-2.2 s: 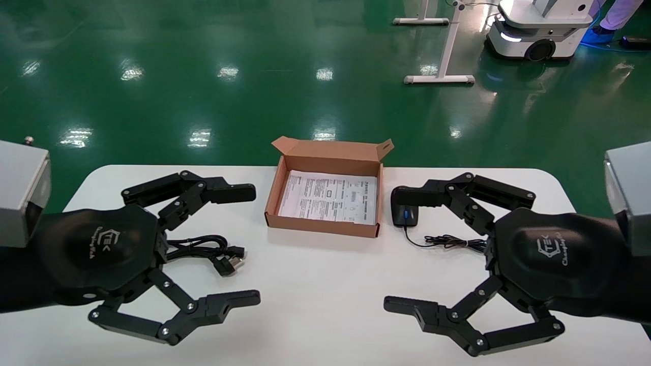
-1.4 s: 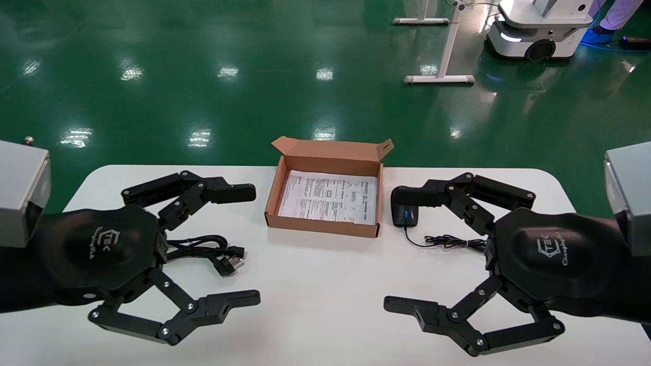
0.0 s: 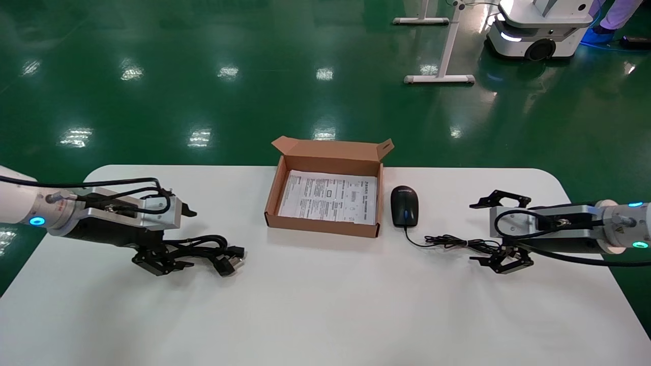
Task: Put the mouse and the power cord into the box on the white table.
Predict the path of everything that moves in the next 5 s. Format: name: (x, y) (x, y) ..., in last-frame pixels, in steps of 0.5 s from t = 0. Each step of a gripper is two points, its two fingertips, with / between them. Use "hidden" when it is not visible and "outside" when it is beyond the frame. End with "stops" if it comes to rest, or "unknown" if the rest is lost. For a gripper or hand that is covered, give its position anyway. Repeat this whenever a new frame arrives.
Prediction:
black wired mouse: (405, 207) (405, 207) (405, 207) (405, 207) (409, 200) (398, 173) (355, 166) (318, 201) (321, 202) (331, 199) (332, 198)
bundled black power cord: (202, 251) (202, 251) (202, 251) (202, 253) (208, 229) (222, 130) (229, 46) (219, 60) (207, 78) (228, 120) (309, 162)
robot's left gripper: (199, 252)/(200, 213) (195, 261)/(198, 222) (197, 258)/(200, 224) (202, 250)/(203, 231) (210, 230)/(210, 224) (237, 104)/(235, 100) (229, 28)/(227, 24) (220, 43)/(218, 39) (213, 62)/(211, 58) (240, 109)/(239, 105) (314, 147)/(313, 144)
robot's right gripper: (475, 247)/(477, 208) (475, 253)/(478, 215) (473, 250)/(476, 217) (470, 242)/(472, 224) (472, 216)/(473, 210) (451, 98)/(452, 95) (372, 103)/(372, 100) (340, 145)/(340, 142) (337, 169)/(337, 166) (337, 173)/(337, 169) (407, 134)/(408, 119)

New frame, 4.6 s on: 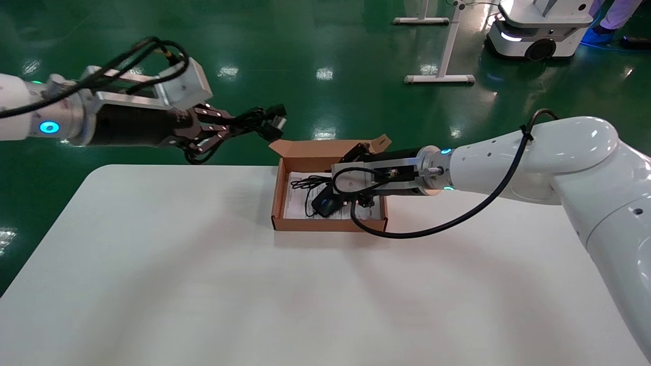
bundled black power cord: (233, 130) (328, 170) (326, 175) (326, 180) (333, 182) stops
robot's left gripper: (252, 116)/(250, 113) (325, 157)/(324, 153) (330, 168)/(330, 165) (328, 166)/(327, 161) (332, 173)/(326, 157) (322, 177)/(307, 146) (295, 191)/(277, 144) (257, 243)/(247, 172) (245, 266)/(240, 185) (247, 261)/(241, 182) (247, 260)/(241, 182)
robot's right gripper: (341, 169)/(341, 164) (432, 128)/(435, 110) (509, 145)/(518, 109) (519, 154)/(532, 109) (487, 155)/(505, 109) (453, 162)/(474, 114) (429, 186)/(449, 132) (413, 247)/(425, 177) (411, 288)/(417, 204) (411, 279)/(419, 198) (411, 276)/(419, 197)

